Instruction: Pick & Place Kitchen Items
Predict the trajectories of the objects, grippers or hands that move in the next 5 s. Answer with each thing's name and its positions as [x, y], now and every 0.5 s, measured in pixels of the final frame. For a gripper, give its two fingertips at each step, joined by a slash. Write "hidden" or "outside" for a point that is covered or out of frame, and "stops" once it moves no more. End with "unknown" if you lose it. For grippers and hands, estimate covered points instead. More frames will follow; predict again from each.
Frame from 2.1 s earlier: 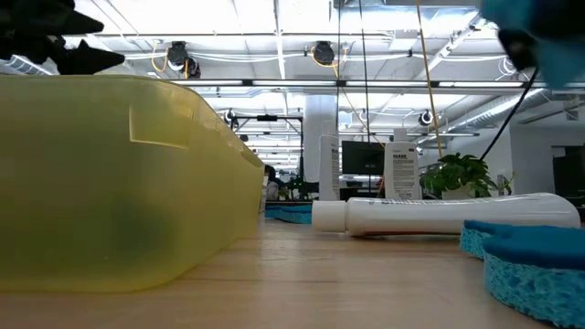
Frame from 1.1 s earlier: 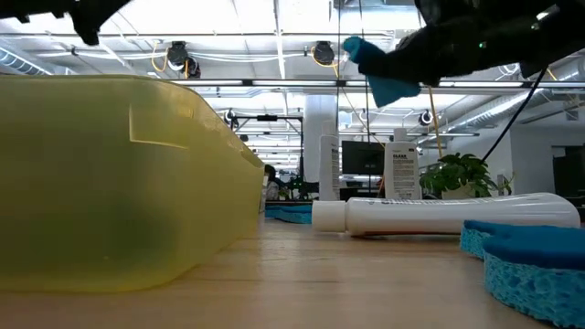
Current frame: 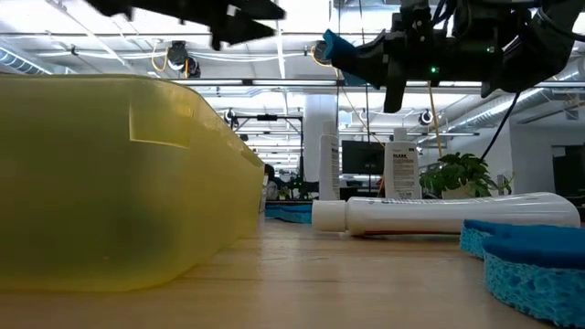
blue sponge: [347, 58] [352, 58] [356, 55] [356, 57] [346, 61] [345, 62] [341, 61] [310, 65] [241, 105] [203, 121] hidden
robot's left gripper: [283, 19]/[294, 2] [333, 43]/[348, 31] [342, 37]/[354, 21] [348, 23]/[356, 3] [343, 27]/[355, 7] [341, 33]/[353, 15] [342, 33]/[343, 32] [298, 39]/[298, 38] [242, 87]/[242, 87] [216, 120]/[217, 119] [204, 99]/[204, 98]
robot's right gripper: [340, 57]/[341, 55] [343, 52]/[343, 51] [342, 52]/[343, 51] [342, 51]/[343, 50] [331, 58]/[332, 57] [332, 54]/[333, 53] [332, 55]/[333, 54] [343, 46]/[347, 42] [360, 34]/[365, 33] [357, 43]/[361, 42] [357, 46]/[361, 45]

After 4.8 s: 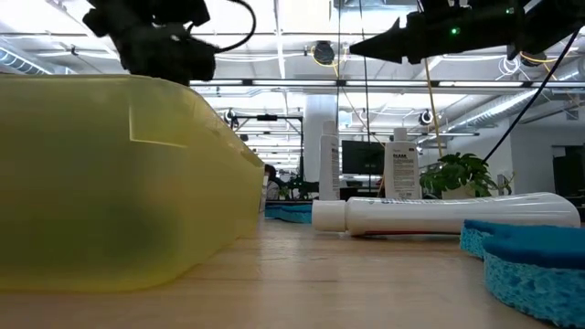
robot's left gripper: [210, 124]/[210, 123] [194, 104]/[194, 103] [210, 92]/[210, 92] [188, 138]/[186, 137] [214, 149]/[210, 151] [226, 140]/[220, 146] [269, 53]/[268, 45] [224, 77]/[228, 68] stops
robot's right gripper: [357, 45]/[361, 45] [357, 46]/[361, 45] [356, 43]/[361, 43] [357, 47]/[361, 46] [357, 47]/[361, 46] [357, 48]/[361, 47] [357, 48]/[361, 45] [357, 48]/[359, 49] [375, 54]/[357, 64] outside/[521, 72] outside

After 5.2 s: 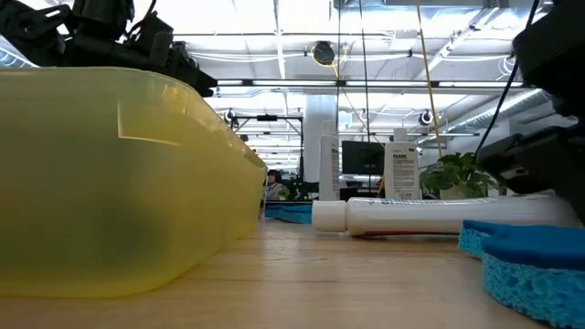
blue sponge: hidden hidden hidden hidden [371, 70] [359, 104] [347, 121] [347, 119] [347, 119] [301, 120] [255, 121]
robot's left gripper: [223, 80]/[227, 70] [223, 80]/[227, 70] [223, 80]/[227, 70] [223, 78]/[228, 68] [226, 66]/[230, 50] [243, 62]/[246, 42] [312, 51]/[319, 20] [350, 76]/[362, 50] [355, 80]/[362, 66] [350, 50]/[350, 50] [283, 47]/[284, 47]
robot's right gripper: outside outside outside outside [410, 25]/[410, 25] [382, 73]/[382, 73] [370, 86]/[370, 86] [369, 85]/[369, 85] [369, 85]/[369, 85] [369, 75]/[368, 75] [393, 49]/[393, 50]

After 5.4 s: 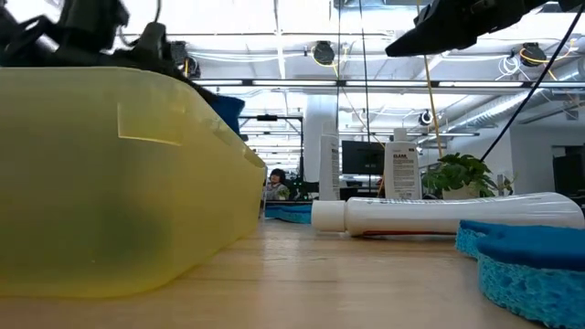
blue sponge: [218, 122] [207, 135] hidden hidden hidden hidden hidden hidden hidden hidden hidden
blue sponge: [537, 269] [537, 269] [537, 269] [537, 269] [537, 269] [537, 269] [537, 269] [537, 269] [496, 250] [472, 239] [472, 239]
white toothpaste tube: [448, 215] [448, 215] [448, 215] [448, 215] [448, 215] [448, 215] [448, 215] [448, 215] [438, 214] [431, 213] [431, 213]
robot's left gripper: [229, 85]/[229, 85] [221, 114]/[221, 112] [225, 125]/[226, 121] [221, 132]/[227, 121] [221, 131]/[228, 118] [221, 131]/[228, 118] [221, 131]/[228, 118] [218, 132]/[227, 119] [221, 135]/[229, 114] stops
robot's right gripper: [392, 49]/[391, 49] [390, 45]/[390, 45] [391, 48]/[390, 48] [390, 49]/[390, 49] [391, 49]/[390, 49] [391, 49]/[390, 49] [417, 37]/[416, 38] [553, 137]/[553, 137] [482, 231]/[482, 231] [465, 139]/[464, 139] [465, 165]/[429, 160]

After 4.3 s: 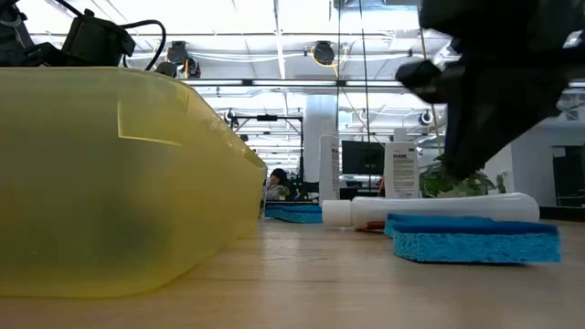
blue sponge: [472, 239] [472, 239] [472, 239] [472, 239] [472, 239] [472, 239] [472, 239] [472, 239] [472, 239] [459, 226] [429, 191]
white toothpaste tube: [431, 213] [431, 213] [429, 213] [424, 212] [416, 211] [417, 211] [423, 211] stops
robot's right gripper: [460, 170]/[460, 170] [464, 129]/[440, 130] [478, 224]/[436, 209] [463, 213]/[438, 204] [447, 215]/[440, 202] [448, 199]/[436, 191] [452, 135]/[423, 152] [480, 136]/[429, 154] [456, 212]/[421, 216] [468, 230]/[443, 233] [465, 209]/[464, 210]

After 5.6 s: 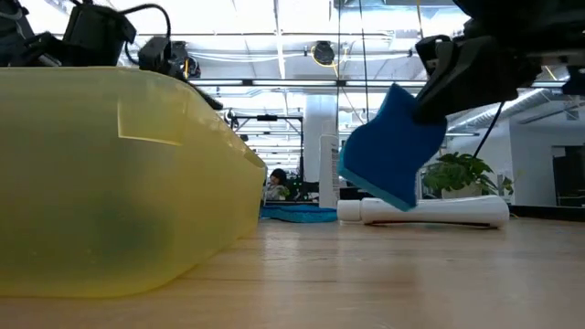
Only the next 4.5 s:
blue sponge: [392, 148] [388, 145] [385, 142] [385, 142] [381, 141] [337, 135] [284, 129] [230, 122] [219, 133] [219, 148]
robot's left gripper: [231, 118]/[234, 91] [269, 49]/[269, 13] [365, 53]/[378, 14] [387, 93]/[406, 66] [394, 93]/[405, 76] [404, 57]/[404, 56] [337, 29]/[337, 29] [243, 69]/[243, 68] [234, 97]/[234, 97] [236, 121]/[237, 121]
robot's right gripper: [418, 111]/[418, 111] [415, 108]/[415, 108] [413, 105]/[413, 105] [413, 105]/[413, 105] [411, 103]/[411, 103] [418, 89]/[413, 89] [458, 48]/[445, 51] [454, 50]/[443, 53] stops

